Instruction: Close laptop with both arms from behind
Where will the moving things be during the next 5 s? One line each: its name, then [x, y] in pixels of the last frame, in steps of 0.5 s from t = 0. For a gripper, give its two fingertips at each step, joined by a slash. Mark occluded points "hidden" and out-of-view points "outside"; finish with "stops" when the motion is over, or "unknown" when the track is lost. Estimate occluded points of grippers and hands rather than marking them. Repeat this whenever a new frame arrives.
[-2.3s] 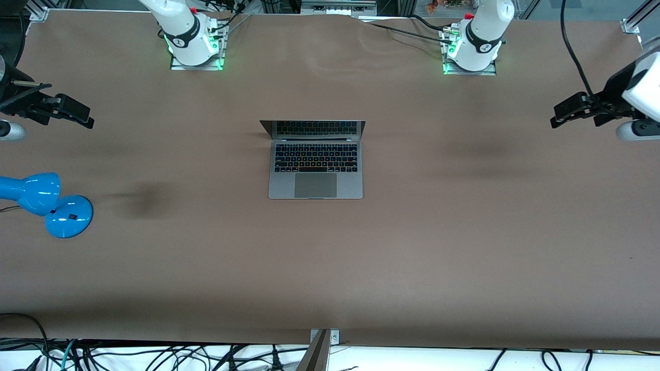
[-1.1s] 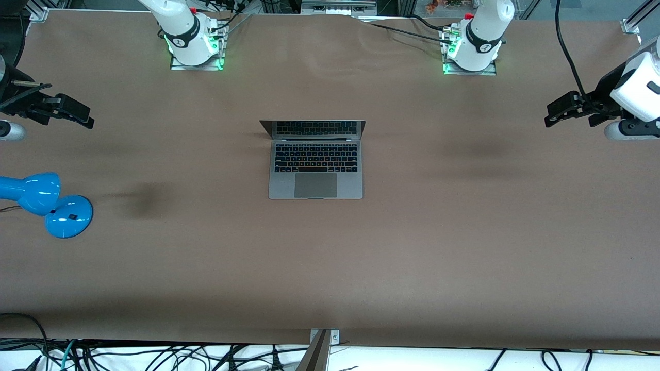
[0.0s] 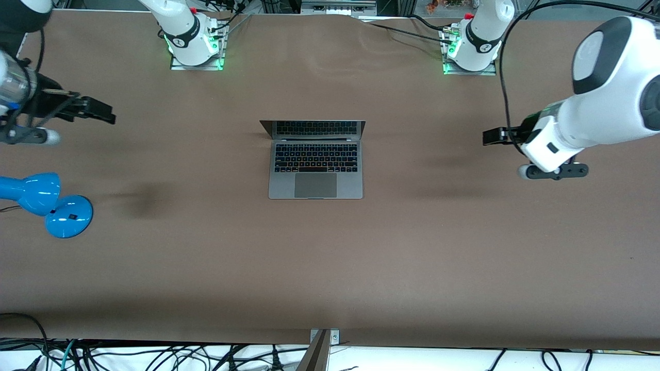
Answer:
robot's left gripper: [485, 141]/[520, 140] [457, 131]/[491, 130] [428, 119]/[460, 119] [392, 114]/[423, 112] [360, 111]/[388, 106] [354, 102]/[362, 99] [354, 105]/[354, 105] [349, 117]/[349, 117] [351, 128]/[351, 128] [354, 143]/[354, 143] [356, 148]/[356, 148]
robot's right gripper: [75, 118]/[113, 120] [123, 117]/[160, 113] [178, 113]/[199, 108] [234, 97]/[239, 96] [258, 95]/[260, 94] [264, 99]/[264, 99] [270, 104]/[271, 104] [271, 115]/[272, 115] [268, 129]/[269, 129] [269, 143]/[270, 142] [268, 155]/[269, 154]

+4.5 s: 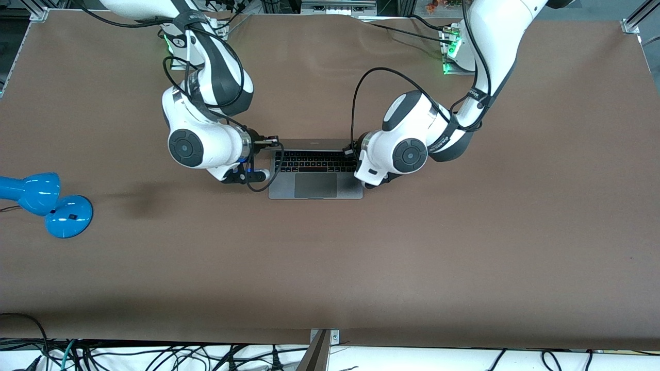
robot's left gripper: [354, 143]/[354, 142] [356, 148]/[356, 148] [357, 155]/[358, 155] [357, 161]/[357, 161] [356, 165]/[356, 165] [357, 171]/[358, 171] [358, 174]/[358, 174] [358, 176]/[358, 176] [357, 177]/[359, 176] [357, 184]/[376, 176] [389, 168]/[421, 160]
robot's right gripper: [269, 142]/[270, 142] [268, 154]/[269, 154] [271, 160]/[272, 160] [274, 171]/[275, 171] [275, 179]/[276, 179] [276, 187]/[277, 186] [277, 192]/[278, 192] [277, 194]/[278, 194] [279, 194]/[284, 193] [256, 191]/[281, 182] [172, 161]/[208, 160]

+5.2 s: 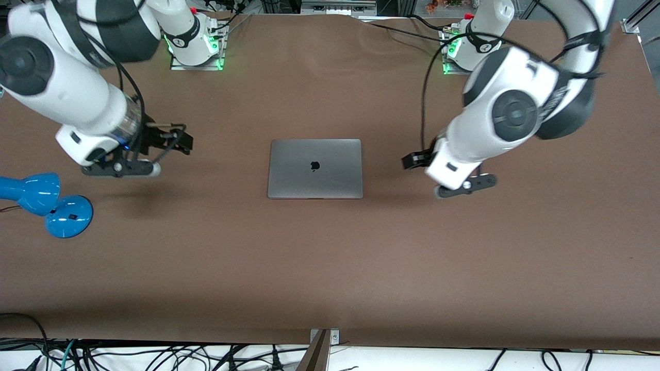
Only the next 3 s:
robot's left gripper: [409, 165]/[443, 157] [491, 147]/[528, 145] [490, 118]/[528, 117] [494, 107]/[533, 110] [507, 102]/[549, 105] [516, 106]/[562, 109] [522, 107]/[569, 110]
robot's right gripper: [148, 151]/[186, 151] [99, 118]/[141, 121] [64, 107]/[105, 116] stops

